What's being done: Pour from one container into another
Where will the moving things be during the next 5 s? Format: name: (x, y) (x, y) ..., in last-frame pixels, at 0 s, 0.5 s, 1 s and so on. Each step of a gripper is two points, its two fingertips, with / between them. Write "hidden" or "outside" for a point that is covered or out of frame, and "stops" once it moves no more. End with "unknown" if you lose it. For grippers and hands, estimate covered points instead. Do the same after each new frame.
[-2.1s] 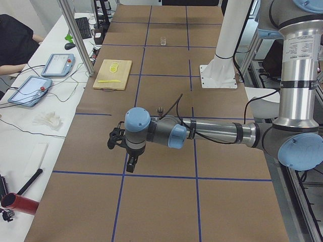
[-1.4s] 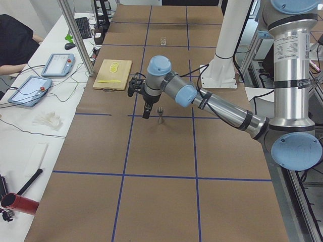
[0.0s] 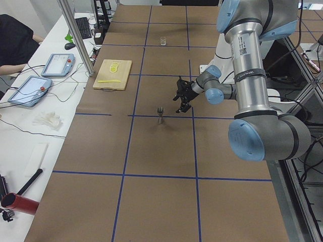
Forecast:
steel jigger: (160, 115) (160, 115) (160, 115) (160, 115) (160, 115) (160, 115) (160, 115) (160, 115) (160, 113) (160, 105) (159, 99)
robot's left gripper: (176, 112)/(174, 101) (170, 116)/(168, 105) (165, 117)/(163, 107) (162, 119)/(160, 109) (161, 120)/(159, 111) (160, 120)/(158, 112) (159, 121)/(158, 114) (158, 121)/(157, 116) (157, 118)/(157, 115) (157, 109)/(157, 106) (156, 104)/(156, 101)
robot's right gripper: (161, 5)/(162, 2) (162, 6)/(163, 3) (166, 8)/(167, 4) (169, 10)/(171, 7) (170, 16)/(172, 12) (170, 17)/(173, 14) (171, 17)/(173, 14) (171, 17)/(173, 14) (171, 18)/(173, 14) (171, 23)/(173, 19) (172, 29)/(173, 25)

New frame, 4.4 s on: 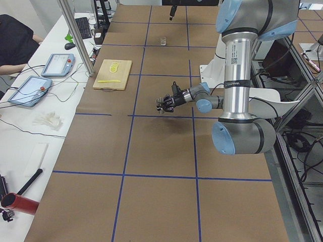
steel jigger: (160, 105) (159, 100) (158, 94) (156, 88) (153, 82) (153, 81) (153, 81) (152, 82) (151, 84) stops
robot's left gripper: (157, 110)/(157, 107) (156, 105)/(156, 102) (156, 100)/(156, 97) (153, 91)/(154, 89) (151, 85)/(152, 83) (150, 84)/(151, 82) (150, 84)/(151, 82) (149, 85)/(150, 83) (148, 87)/(149, 85) stops
robot's right gripper: (171, 21)/(173, 18) (172, 28)/(173, 24) (170, 34)/(171, 29) (168, 34)/(168, 30) (167, 34)/(166, 29) (165, 37)/(165, 32) (163, 41)/(163, 35) (164, 42)/(163, 36) (165, 43)/(164, 37) (165, 45)/(163, 39) (163, 46)/(162, 40)

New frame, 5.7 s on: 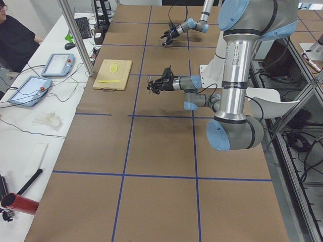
steel jigger: (150, 85) (150, 82) (150, 80) (151, 76) (154, 66) (156, 63) (158, 61) (158, 60) stops
small clear glass: (163, 41) (162, 40) (160, 38) (159, 37) (155, 38) (152, 38) stops
robot's left gripper: (147, 88)/(148, 86) (147, 88)/(148, 86) (147, 86)/(148, 84) (148, 78)/(149, 76) (152, 70)/(153, 68) (154, 67)/(155, 65) (155, 65)/(156, 63) (157, 63)/(158, 61) stops
robot's right gripper: (162, 46)/(161, 40) (161, 45)/(160, 41) (160, 44)/(159, 41) (157, 41)/(156, 37) (154, 43)/(151, 39) (152, 43)/(148, 39) stops

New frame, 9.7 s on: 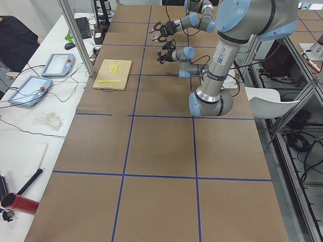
steel jigger: (160, 57) (159, 55) (159, 55) (152, 64) (145, 73) (142, 86) (142, 98) (145, 104) (148, 109) (150, 112) (151, 113)
small clear glass: (154, 36) (152, 32) (149, 29) (150, 31) (151, 32) (152, 31) (153, 30) (154, 31) (155, 32) (157, 34) (158, 34)
robot's left gripper: (158, 60)/(159, 59) (157, 58)/(159, 57) (156, 57)/(158, 56) (150, 62)/(152, 61) (141, 75)/(142, 73) (138, 91)/(139, 89) (137, 103)/(138, 100) (140, 110)/(140, 107) (145, 112)/(145, 110) (147, 116)/(147, 113) (149, 116)/(149, 114)
robot's right gripper: (152, 41)/(149, 34) (149, 37)/(147, 30) (146, 32)/(145, 27) (144, 30)/(144, 27) (148, 34)/(148, 31) (150, 33)/(152, 31) (150, 31)/(151, 29) (150, 32)/(151, 29) (152, 34)/(153, 31) (153, 37)/(154, 34) (155, 36)/(155, 33)

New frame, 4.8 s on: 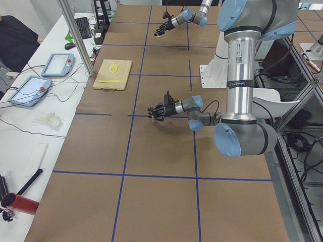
small clear glass: (157, 34) (158, 34) (158, 34) (158, 34) (158, 34) (159, 35) (161, 36) (162, 37) (163, 40) stops
robot's left gripper: (148, 117)/(149, 114) (149, 116)/(149, 113) (149, 115)/(149, 112) (149, 116)/(149, 112) (149, 117)/(150, 110) (152, 118)/(153, 107) (157, 119)/(160, 109) (161, 114)/(165, 104) stops
robot's right gripper: (155, 36)/(155, 33) (155, 36)/(156, 33) (155, 36)/(155, 33) (155, 36)/(155, 33) (155, 36)/(155, 33) (155, 36)/(155, 33) (156, 36)/(156, 33) (159, 40)/(159, 37) (161, 43)/(161, 40) stops

